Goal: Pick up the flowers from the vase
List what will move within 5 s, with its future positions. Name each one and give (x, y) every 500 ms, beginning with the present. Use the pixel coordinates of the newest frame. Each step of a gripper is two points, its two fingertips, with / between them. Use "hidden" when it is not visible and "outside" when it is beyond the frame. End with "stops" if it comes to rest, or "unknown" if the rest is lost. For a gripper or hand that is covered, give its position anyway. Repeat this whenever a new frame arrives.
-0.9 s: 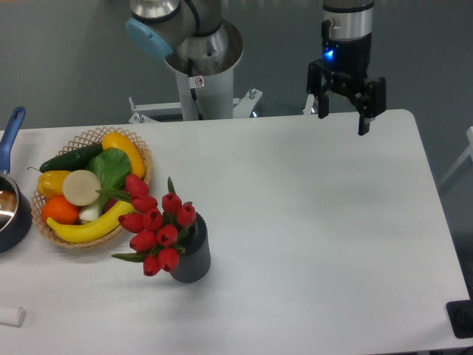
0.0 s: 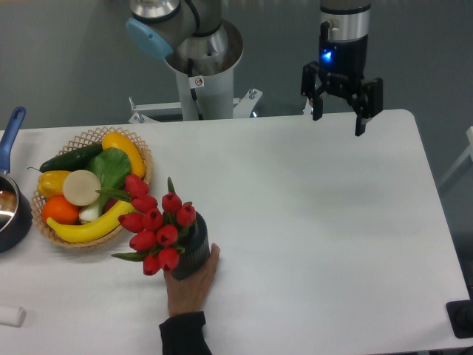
red tulip bouquet: (158, 229) (189, 241) (214, 250) (214, 250) (214, 250) (214, 250) (214, 250) (214, 250) (211, 249) (213, 252) (216, 249)
dark grey ribbed vase: (186, 244) (212, 257) (232, 266) (232, 266) (232, 266) (232, 266) (232, 266) (232, 266) (231, 266) stops
gripper: (357, 132)/(318, 118) (350, 136)/(307, 124) (322, 167)/(277, 153) (297, 207)/(255, 188) (281, 227)/(240, 203) (273, 246)/(233, 220) (253, 251)/(216, 223) (241, 263)/(206, 233) (232, 263)/(208, 242) (232, 262)/(210, 243) (233, 259)/(214, 244)

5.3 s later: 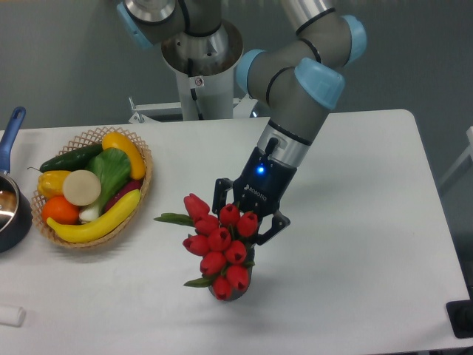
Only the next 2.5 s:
red tulip bouquet: (219, 246) (215, 229) (214, 207) (220, 185) (302, 170) (385, 155)
gripper: (236, 255)/(217, 240) (235, 241)/(212, 227) (231, 227)/(206, 212) (237, 207)/(208, 193) (299, 182)/(266, 172) (404, 166)/(370, 161)

